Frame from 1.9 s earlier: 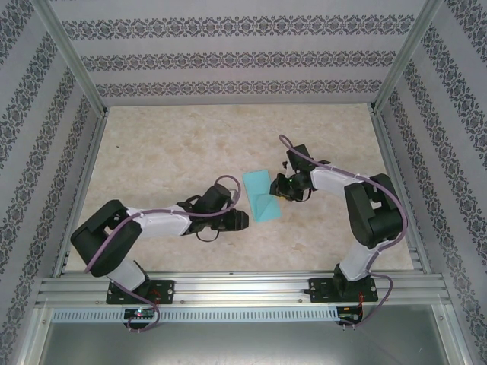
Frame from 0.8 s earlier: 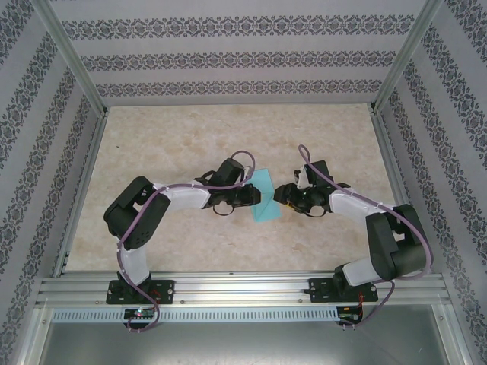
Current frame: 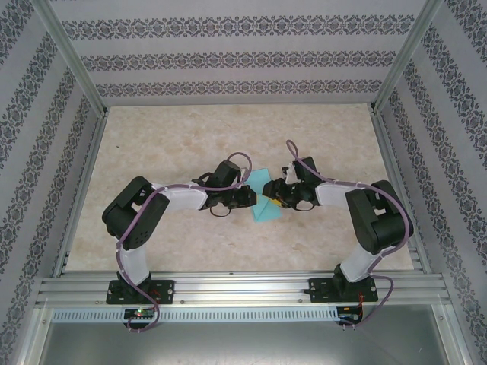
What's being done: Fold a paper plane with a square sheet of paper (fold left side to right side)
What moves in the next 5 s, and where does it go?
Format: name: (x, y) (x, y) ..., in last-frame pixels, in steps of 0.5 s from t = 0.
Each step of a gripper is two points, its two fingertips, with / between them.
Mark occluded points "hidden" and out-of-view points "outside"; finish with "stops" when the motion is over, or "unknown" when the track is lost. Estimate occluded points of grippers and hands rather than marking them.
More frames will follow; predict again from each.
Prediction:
light blue paper sheet: (262, 195) (261, 194) (261, 192) (259, 163) (253, 148) (251, 144) (250, 146) (246, 159) (231, 179) (237, 194) (240, 199)
robot's left gripper: (253, 201)/(256, 201) (248, 202)/(252, 201) (240, 200)/(250, 196) (229, 184)/(244, 178) (243, 170)/(248, 164) (246, 167)/(248, 165) (247, 167)/(248, 167) (244, 178)/(244, 178) (225, 196)/(226, 196) (229, 205)/(233, 208) (243, 212)/(257, 219)
robot's right gripper: (261, 194)/(269, 200) (258, 193)/(263, 198) (259, 193)/(259, 194) (259, 165)/(259, 165) (252, 151)/(252, 152) (251, 148)/(251, 148) (251, 150)/(253, 152) (274, 155)/(282, 159) (300, 172)/(320, 180) (308, 179)/(331, 190) (312, 186)/(333, 199)

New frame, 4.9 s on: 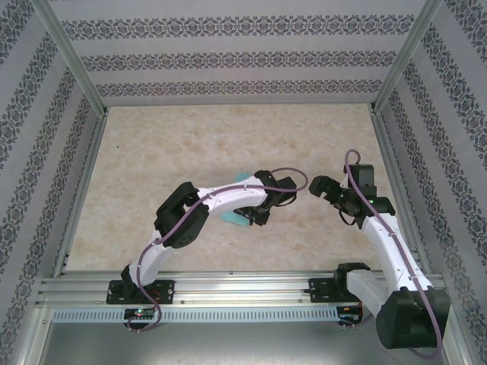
robot's left gripper: (239, 212)/(252, 219) (236, 201)/(255, 204) (204, 197)/(230, 194) (198, 200)/(220, 191) (208, 203)/(226, 194) (213, 200)/(230, 192) (220, 201)/(234, 194) (225, 201)/(238, 195) (230, 200)/(239, 195) stops
robot's right gripper: (314, 186)/(336, 199) (296, 186)/(314, 199) (268, 187)/(286, 197) (244, 186)/(260, 194) (239, 179)/(254, 187) (242, 181)/(257, 188) stops

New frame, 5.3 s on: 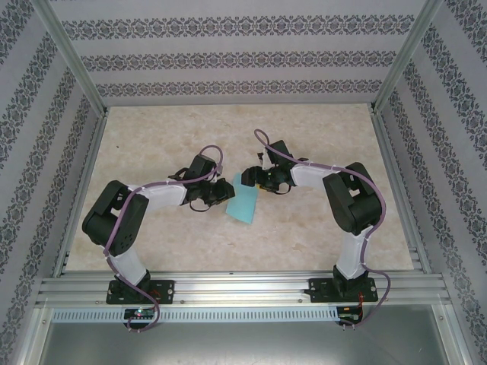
light blue paper sheet: (243, 198) (247, 202) (250, 203) stops
robot's left gripper: (231, 197)/(234, 195) (235, 203)/(235, 203) (238, 205)/(238, 205) (239, 206)/(239, 206) (238, 206)/(239, 206) (236, 207)/(240, 205) (236, 191)/(242, 189) (251, 188)/(254, 187) stops
robot's right gripper: (242, 183)/(255, 187) (252, 180)/(268, 181) (246, 230)/(258, 215) (235, 237)/(244, 219) (235, 226)/(240, 216) (238, 221)/(238, 221) (238, 222)/(238, 222) (238, 222)/(238, 222) (238, 221)/(238, 221) (244, 217)/(244, 216) (249, 213)/(249, 213)

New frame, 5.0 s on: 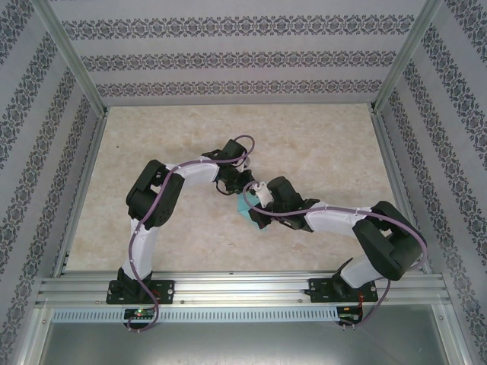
robot's right gripper: (249, 213)/(249, 213) (252, 213)/(252, 213) (255, 210)/(255, 210) (257, 210)/(257, 210) stops

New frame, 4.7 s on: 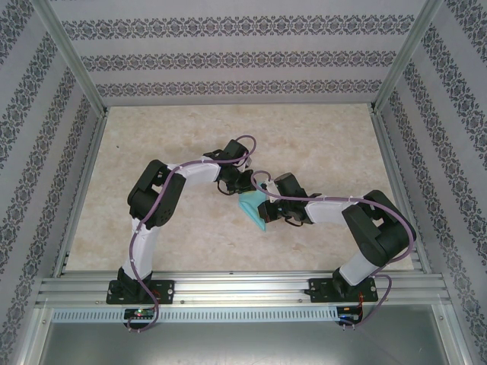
robot's left gripper: (252, 191)/(254, 190) (251, 191)/(255, 190) (245, 184)/(250, 183) (245, 199)/(249, 198) (248, 205)/(252, 204) (244, 210)/(248, 209) stops
robot's right gripper: (259, 212)/(259, 212) (258, 211)/(258, 211) (257, 211)/(257, 211) (257, 210)/(257, 210) (257, 210)/(257, 210) (256, 210)/(256, 210) (254, 210)/(257, 209) (261, 203)/(267, 201) (253, 220)/(257, 220) (253, 223)/(257, 223) (254, 225)/(259, 224)

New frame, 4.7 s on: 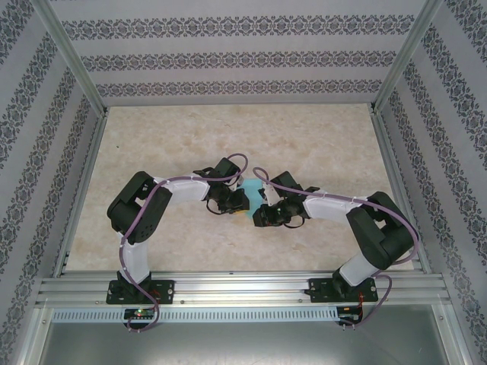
robot's left gripper: (244, 211)/(247, 210) (245, 210)/(248, 210) (245, 209)/(248, 208) (244, 198)/(247, 197) (250, 214)/(252, 214) (251, 216)/(254, 216) (252, 216)/(255, 215) (251, 216)/(254, 215) (245, 207)/(248, 206) (235, 198)/(238, 197) (240, 196)/(243, 196)

